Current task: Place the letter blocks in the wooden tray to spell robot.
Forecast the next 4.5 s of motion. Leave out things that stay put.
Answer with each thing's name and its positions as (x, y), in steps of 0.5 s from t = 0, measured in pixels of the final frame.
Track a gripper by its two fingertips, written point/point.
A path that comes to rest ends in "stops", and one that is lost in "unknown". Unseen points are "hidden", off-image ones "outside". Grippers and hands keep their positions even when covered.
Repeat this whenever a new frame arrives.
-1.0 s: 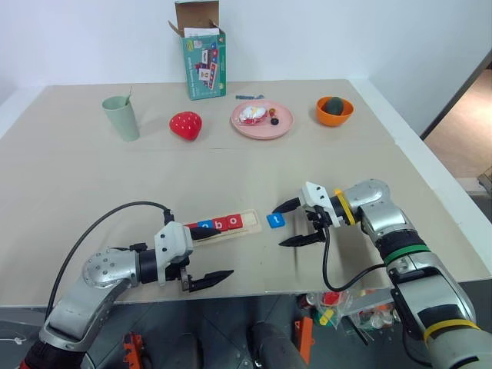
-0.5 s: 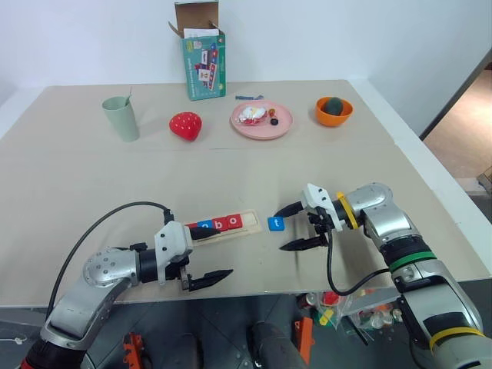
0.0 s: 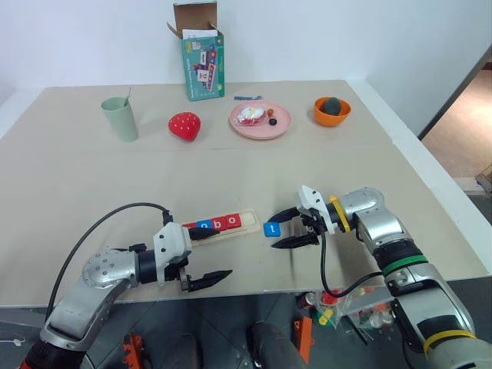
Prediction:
blue letter t block: (271, 229) (271, 234) (264, 204) (253, 210) (251, 215) (249, 218) stops
left gripper: (220, 232)/(233, 271) (219, 232)/(231, 270) (215, 229)/(230, 266) (198, 211)/(218, 241) (194, 215)/(215, 244) (193, 216)/(214, 246) (194, 218)/(215, 248) (195, 219)/(215, 249) (176, 204)/(200, 227) (145, 188)/(175, 203)
right gripper: (267, 222)/(271, 246) (267, 226)/(270, 241) (260, 198)/(259, 212) (248, 202)/(249, 218) (246, 208)/(248, 223) (244, 210)/(246, 226) (242, 210)/(245, 228) (239, 210)/(243, 229) (249, 176)/(247, 199) (269, 158)/(258, 181)

